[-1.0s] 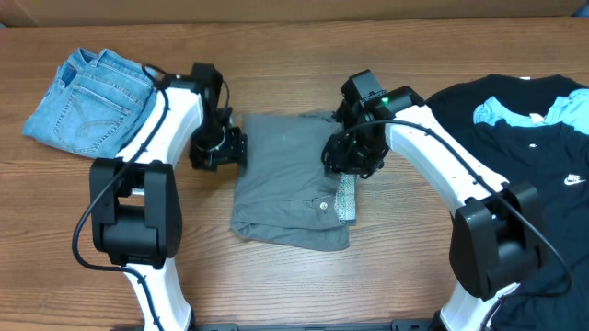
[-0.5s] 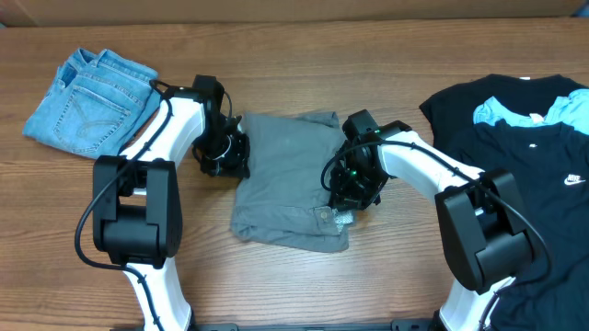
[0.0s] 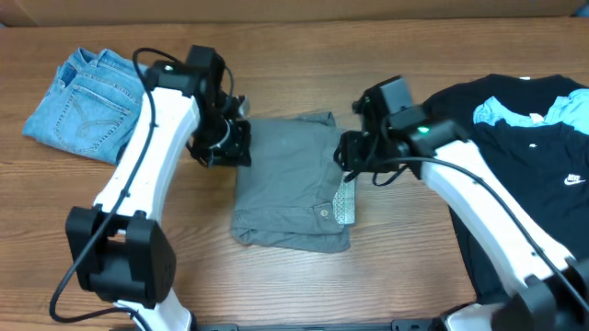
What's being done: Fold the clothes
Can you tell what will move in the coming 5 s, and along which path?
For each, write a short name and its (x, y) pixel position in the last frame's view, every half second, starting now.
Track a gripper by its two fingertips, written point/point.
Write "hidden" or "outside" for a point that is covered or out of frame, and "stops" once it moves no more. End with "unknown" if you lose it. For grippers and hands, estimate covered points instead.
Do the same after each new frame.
folded grey shorts: (292, 181) (296, 180) (283, 144) (283, 144) (283, 144) (290, 140) (278, 151) (144, 82) (100, 57) (118, 59) (135, 62)
robot's left gripper: (240, 166)/(250, 165) (258, 236)/(271, 235) (217, 164)/(232, 157) (205, 170)/(244, 152) (233, 191)/(262, 164) (273, 166)/(280, 155) (250, 167)/(252, 165) (120, 63)/(121, 62) (91, 67)/(92, 66) (135, 13)/(136, 12) (143, 54)/(144, 52)
robot's right gripper: (337, 157)/(355, 158) (372, 145)/(391, 150) (352, 135)/(372, 138) (317, 136)/(333, 137) (317, 150)/(332, 151) (319, 153)/(332, 155) (341, 140)/(354, 141) (350, 139)/(364, 141) (350, 150)/(364, 152) (351, 153)/(365, 155) (352, 158)/(366, 160)

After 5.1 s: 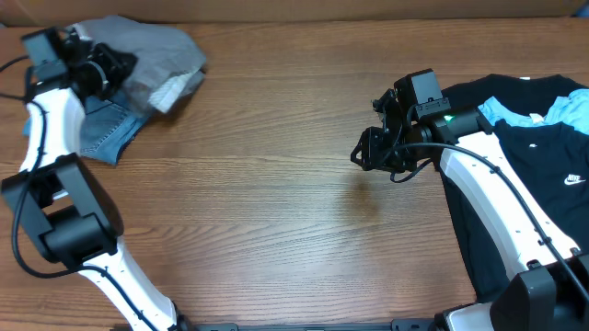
folded grey shorts: (138, 63) (114, 74) (109, 78) (110, 81) (106, 82) stops
robot's left gripper: (129, 63)/(130, 60) (55, 140)/(68, 104) (51, 93)/(86, 68) (83, 141)/(116, 115) (65, 81)/(130, 70) (109, 159)/(178, 158) (115, 152)/(181, 150) (117, 148)/(183, 146) (117, 149)/(183, 146) (117, 149)/(183, 146) (114, 144)/(181, 143)
robot's right gripper: (352, 158)/(366, 160) (353, 159)/(366, 161) (353, 159)/(366, 161) (353, 162)/(367, 164) (373, 139)/(397, 137) (415, 176)/(469, 156) (416, 177)/(470, 158) (416, 162)/(469, 148) (387, 202)/(430, 184) stops

